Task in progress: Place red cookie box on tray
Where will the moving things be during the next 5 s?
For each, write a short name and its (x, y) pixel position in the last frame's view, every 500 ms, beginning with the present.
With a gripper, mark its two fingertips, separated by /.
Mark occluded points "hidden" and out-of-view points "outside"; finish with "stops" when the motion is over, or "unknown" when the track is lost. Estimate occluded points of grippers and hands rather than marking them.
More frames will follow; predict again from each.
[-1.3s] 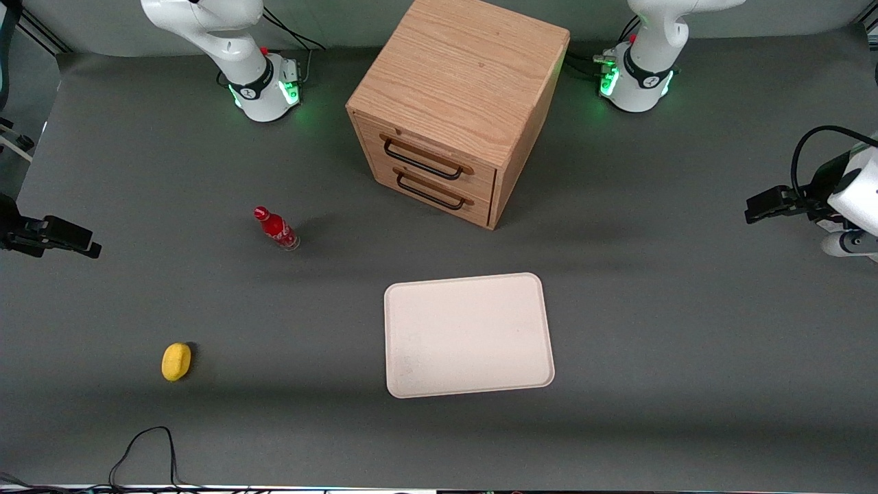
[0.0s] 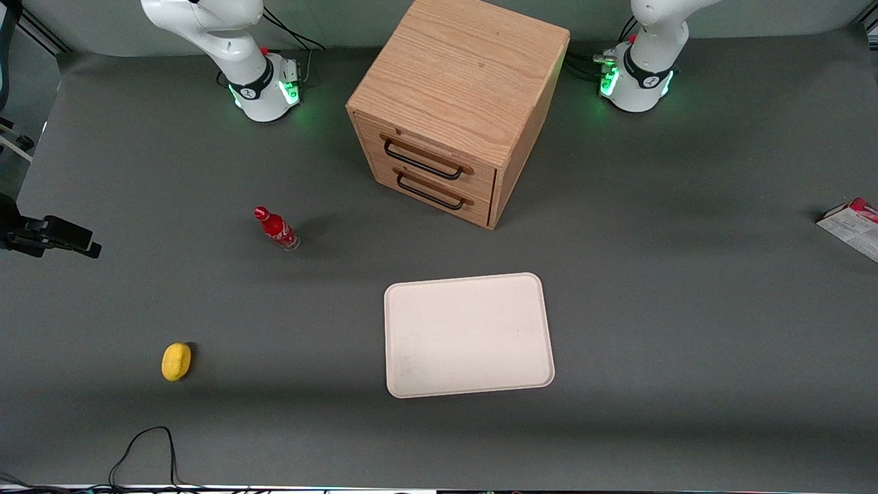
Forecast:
gripper: outside outside outside outside outside outside outside outside outside outside (807, 285)/(808, 285)

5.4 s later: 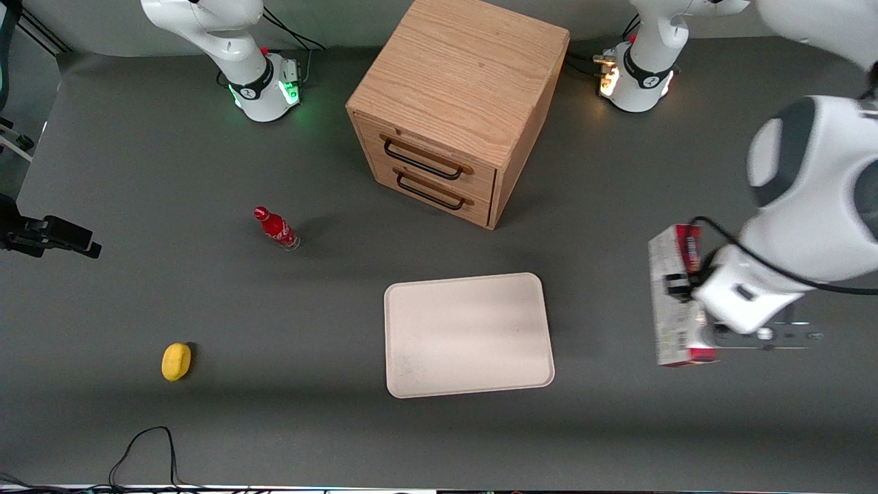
red cookie box: (682, 295) (604, 300) (540, 310) (527, 331) stops
gripper: (682, 298)/(684, 298) (552, 283)/(553, 283) (539, 312)/(540, 312) (527, 333)/(528, 333) (523, 334)/(532, 333) (523, 321)/(567, 318) (618, 259)/(676, 255) (728, 225)/(788, 228) (736, 228)/(794, 230) (732, 236)/(789, 237) (734, 240)/(789, 239)

